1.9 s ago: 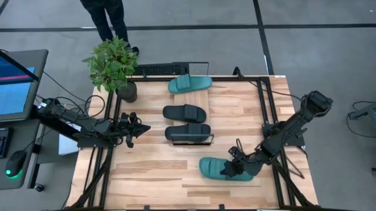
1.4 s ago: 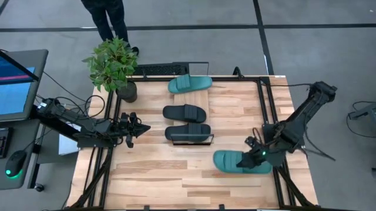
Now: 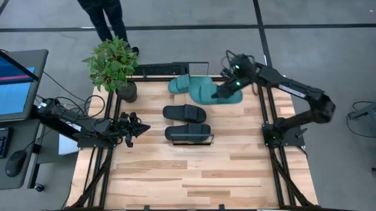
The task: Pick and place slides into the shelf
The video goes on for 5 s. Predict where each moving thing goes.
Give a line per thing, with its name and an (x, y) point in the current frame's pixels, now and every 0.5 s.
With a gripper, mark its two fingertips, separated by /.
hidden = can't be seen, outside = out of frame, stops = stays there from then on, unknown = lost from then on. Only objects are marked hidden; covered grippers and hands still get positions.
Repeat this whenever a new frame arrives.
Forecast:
teal slide sandal: (216, 94) (197, 86) (189, 87) (187, 89) (186, 92) (185, 96) (184, 99) (184, 100) stops
robot's right gripper: (213, 97)/(213, 97) (193, 88)/(193, 88) (185, 92)/(185, 92) (183, 94)/(183, 94) (181, 100)/(181, 100) (182, 101)/(182, 101) (184, 105)/(184, 105) (185, 108)/(185, 108) (182, 104)/(182, 104) (183, 102)/(183, 102) (182, 102)/(184, 101)

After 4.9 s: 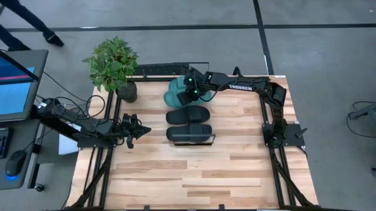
robot's left gripper: (151, 129)/(151, 129) (151, 130)/(151, 130) (151, 130)/(151, 130) (150, 127)/(150, 127) (147, 125)/(147, 125) (147, 125)/(147, 125) (141, 128)/(141, 128) (139, 128)/(139, 128) (141, 130)/(141, 130) stops
robot's right gripper: (182, 102)/(184, 102) (182, 101)/(185, 99) (185, 93)/(188, 92) (197, 72)/(197, 71) (222, 90)/(222, 90) (227, 112)/(227, 112) (240, 123)/(240, 123) (247, 128)/(247, 128) (248, 137)/(248, 137) (246, 144)/(246, 144) (245, 147)/(245, 147)

